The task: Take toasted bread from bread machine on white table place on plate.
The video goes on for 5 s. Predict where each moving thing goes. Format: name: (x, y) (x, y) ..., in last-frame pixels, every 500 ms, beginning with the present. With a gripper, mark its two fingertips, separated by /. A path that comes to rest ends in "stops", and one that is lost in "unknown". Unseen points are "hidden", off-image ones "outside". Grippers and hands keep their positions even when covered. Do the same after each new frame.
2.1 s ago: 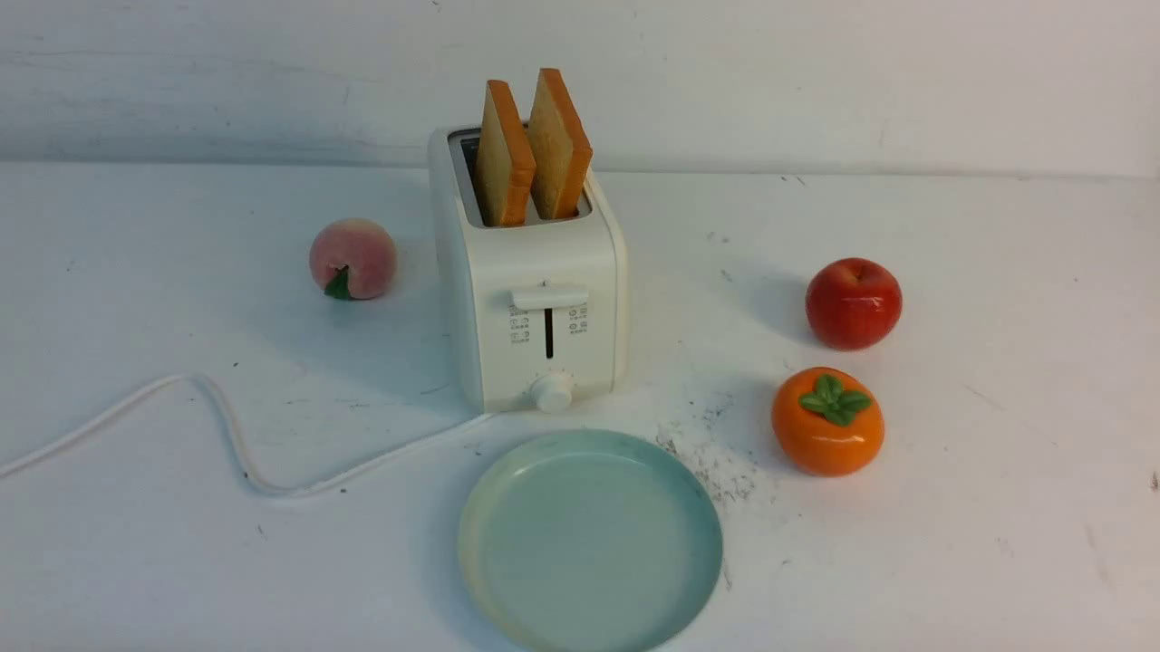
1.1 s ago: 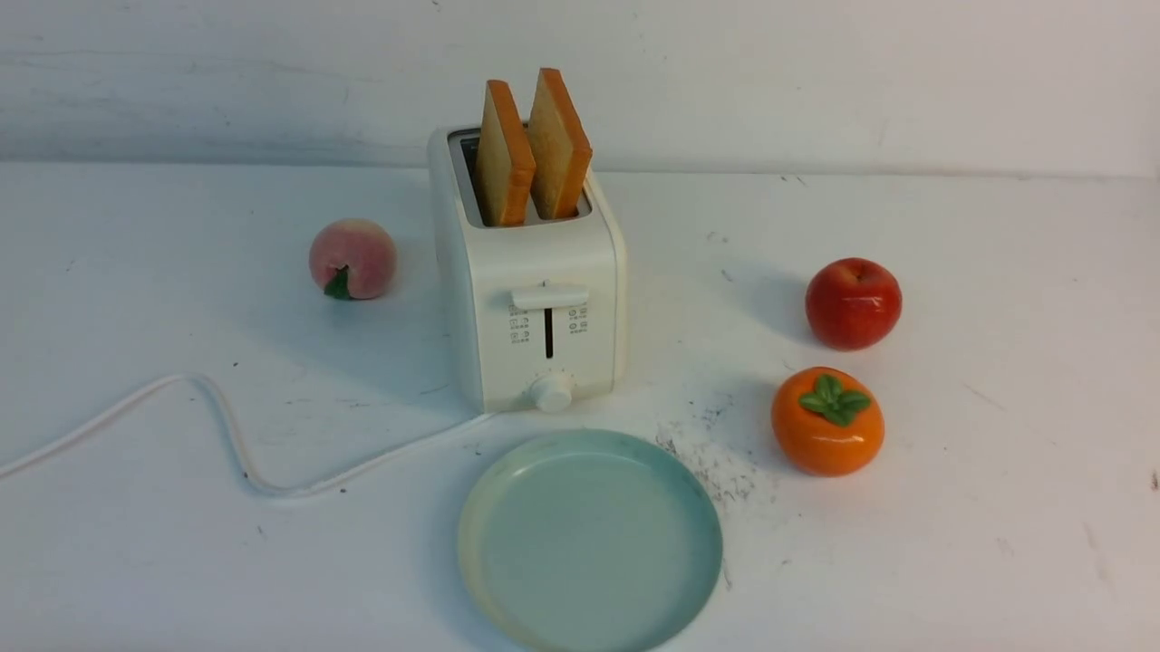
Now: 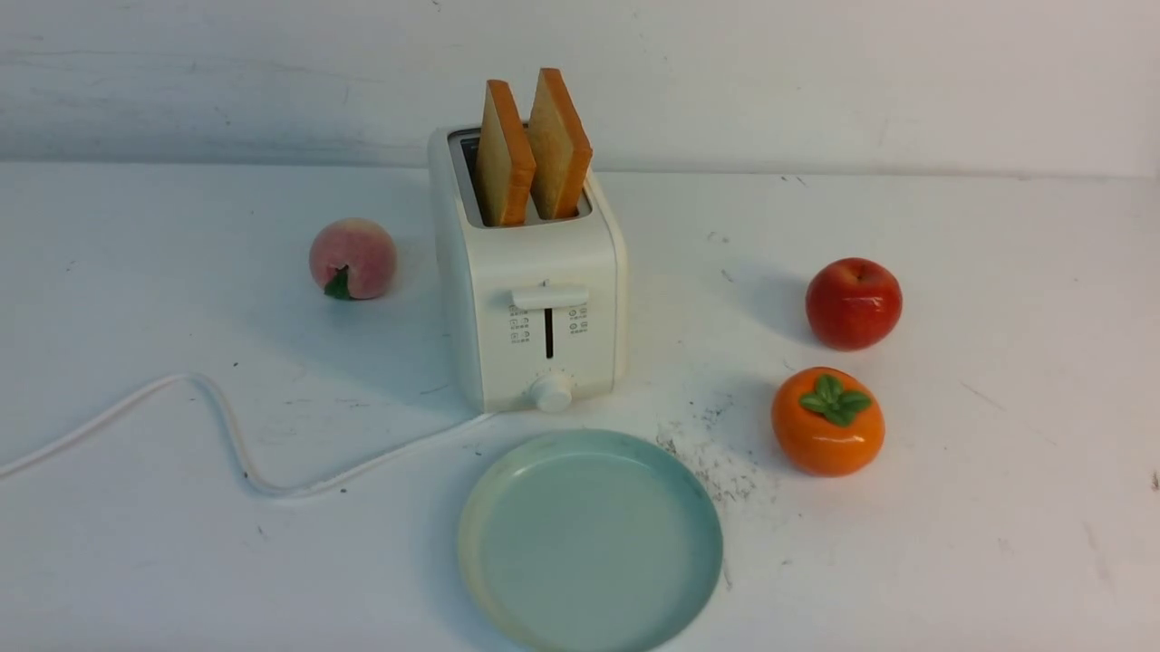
slice of toast: (558, 150) (558, 150) (558, 150) (558, 150) (558, 150) (558, 150) (557, 150) (555, 150) (633, 7) hidden hidden
robot's left gripper: outside outside outside/(71, 620) outside (296, 619)/(296, 619) (331, 624)/(331, 624) (330, 620)/(330, 620) (322, 636)/(322, 636) (320, 646)/(322, 645) outside outside
robot's right gripper: outside outside outside (1146, 492)/(1148, 493) (699, 348)/(701, 348) (605, 134)/(618, 133) (556, 128)/(603, 122) (570, 145)/(585, 142) outside outside (1020, 216)/(1045, 213)

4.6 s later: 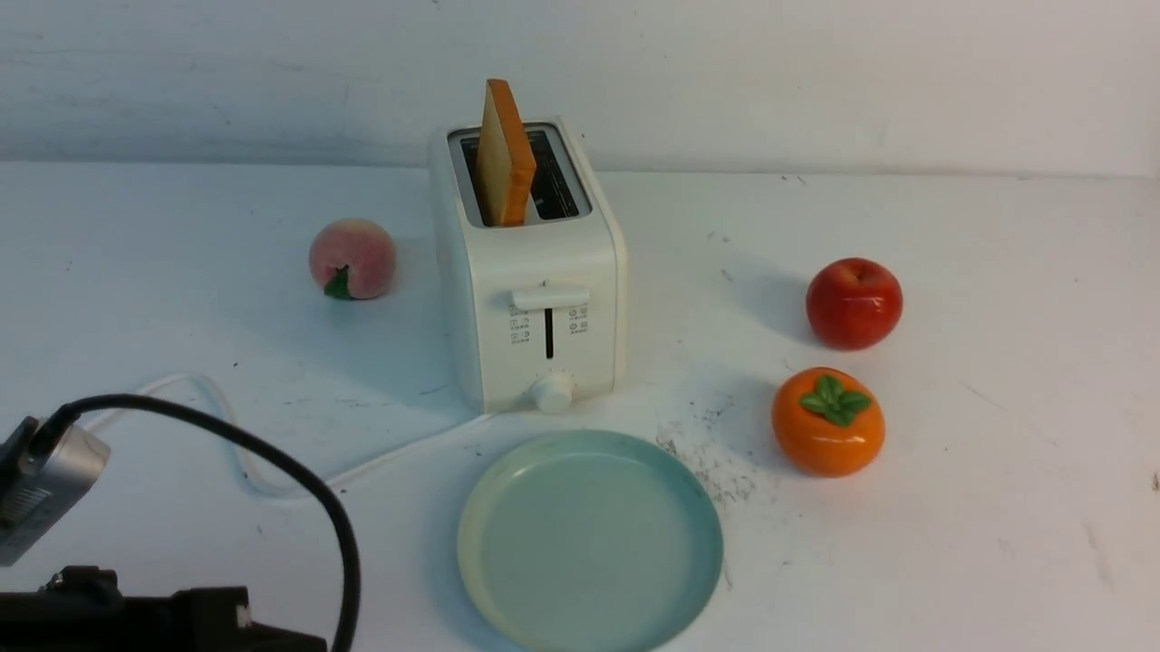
slice of toast: hidden hidden hidden (578, 511) (596, 537) (594, 547) stops
robot's left gripper: outside outside outside outside outside (323, 631)/(337, 621) (365, 291)/(366, 291) (461, 277)/(461, 277) (520, 223)/(520, 223) (495, 171)/(525, 167) (490, 170)/(542, 167)
robot's right gripper: outside (858, 359)/(877, 357) (638, 423)/(649, 425) (619, 460)/(635, 463) (637, 486)/(687, 477) (767, 340)/(820, 309) outside outside outside stops

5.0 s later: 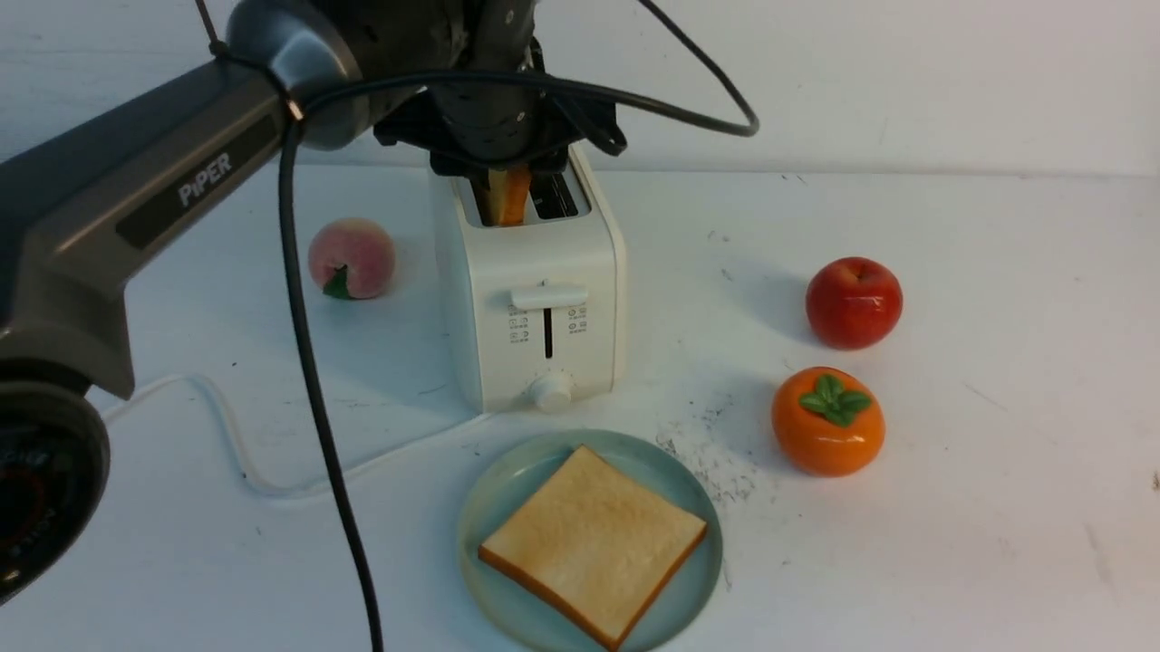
slice of toast: (504, 159) (502, 158) (432, 85) (445, 204) (568, 454) (610, 492) (637, 522) (624, 531) (611, 540) stops
robot's left gripper: (490, 170)/(542, 167) (500, 188)/(539, 189) outside (384, 16)/(412, 14) (588, 494)/(608, 493) (619, 516)/(637, 514) (591, 505)/(612, 506) (528, 495)/(588, 503) (465, 518)/(522, 528) (453, 495)/(453, 495) (449, 496)/(449, 496)

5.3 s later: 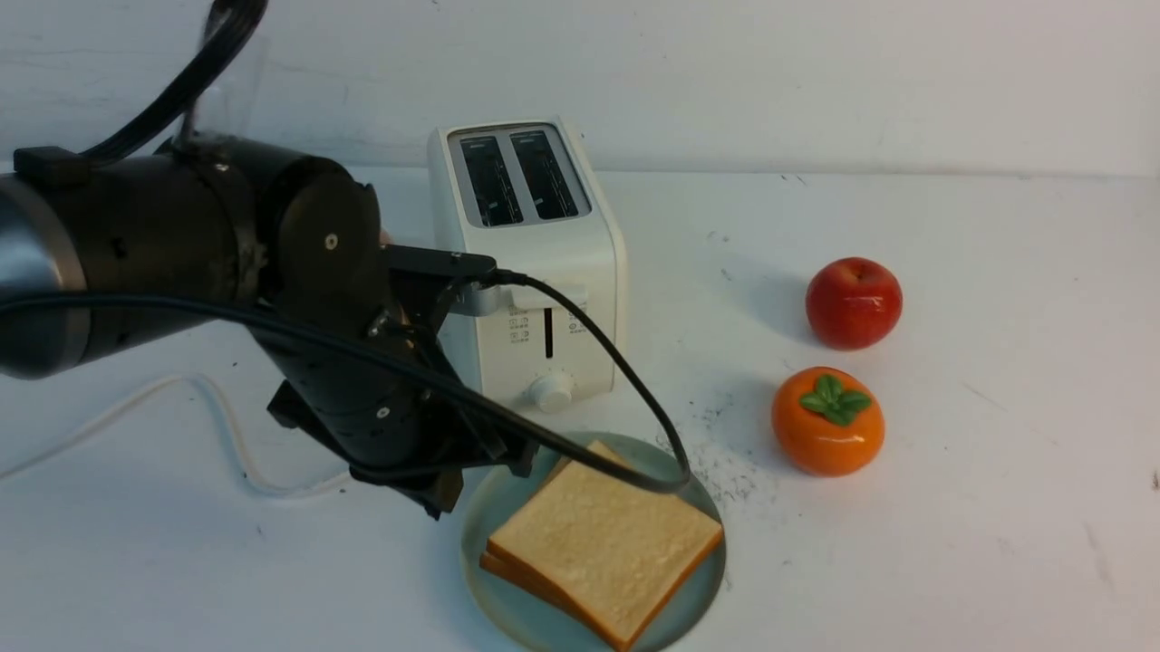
robot's left gripper: (449, 496)/(449, 496) (448, 496)/(448, 496) (460, 486)/(460, 486) (474, 486)/(475, 486) (400, 490)/(400, 490) (44, 532)/(44, 533) outside outside (224, 492)/(227, 491) (220, 530)/(225, 531) (88, 631)/(96, 631)

